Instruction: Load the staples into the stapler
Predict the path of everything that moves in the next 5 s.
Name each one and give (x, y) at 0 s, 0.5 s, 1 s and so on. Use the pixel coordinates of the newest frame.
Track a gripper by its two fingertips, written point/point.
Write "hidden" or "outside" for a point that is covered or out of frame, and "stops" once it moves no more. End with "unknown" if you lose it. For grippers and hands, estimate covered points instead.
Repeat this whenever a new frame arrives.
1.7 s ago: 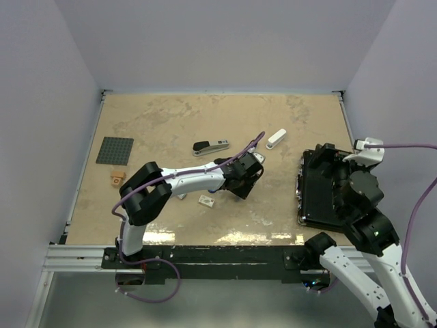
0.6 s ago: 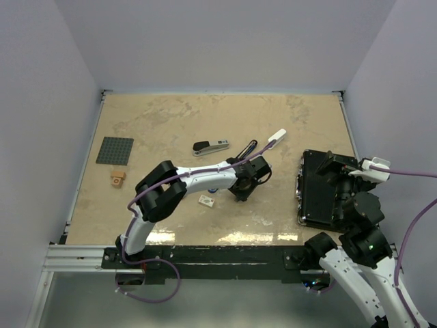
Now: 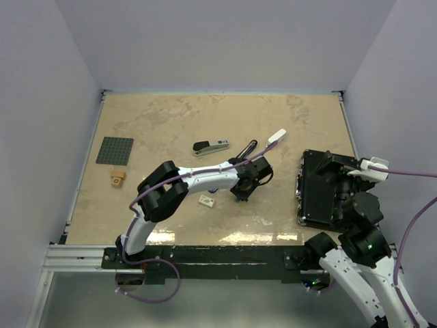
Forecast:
robot's left gripper: (238, 196)/(240, 197) (232, 180)/(234, 182) (222, 170)/(224, 172) (221, 172)/(223, 174) stops

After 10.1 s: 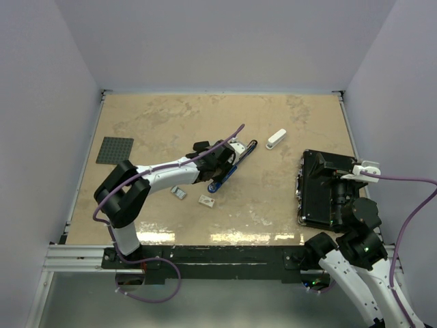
robot's left gripper: (221, 174)/(223, 175) (221, 174)/(223, 175) (221, 174)/(223, 175) (221, 174)/(223, 176) (220, 174)/(223, 177) (215, 169)/(226, 178) (199, 172)/(216, 184) (204, 174)/(219, 184) (208, 183)/(222, 192) (207, 182)/(218, 189) (219, 183)/(221, 184)
robot's right gripper: (318, 152)/(348, 157) (318, 152)/(348, 157) (318, 152)/(348, 157) (318, 152)/(348, 157) (318, 152)/(348, 157) (312, 152)/(342, 155) (257, 138)/(282, 136) (244, 143)/(262, 147) (249, 144)/(260, 149) (250, 144)/(257, 147) (254, 142)/(260, 144)

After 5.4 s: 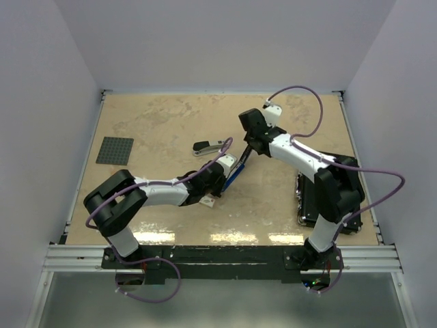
blue stapler: (235, 171) (231, 176) (230, 176) (229, 175) (229, 174) (230, 174) (230, 174) hidden (214, 157) stops
robot's left gripper: (222, 183)/(224, 185) (223, 183)/(225, 185) (223, 182)/(226, 184) (221, 182)/(226, 184) (212, 181)/(229, 188) (220, 172)/(232, 178) (220, 181)/(226, 184) (217, 173)/(223, 176) (192, 152)/(205, 166) (167, 134)/(190, 142) (99, 133)/(127, 124)
robot's right gripper: (253, 137)/(259, 139) (237, 150)/(246, 153) (230, 165)/(240, 168) (232, 169)/(242, 172) (237, 165)/(248, 167) (254, 156)/(266, 160) (259, 161)/(271, 164) (261, 160)/(273, 163) (262, 159)/(276, 162) (267, 146)/(292, 152) (283, 131)/(311, 139)

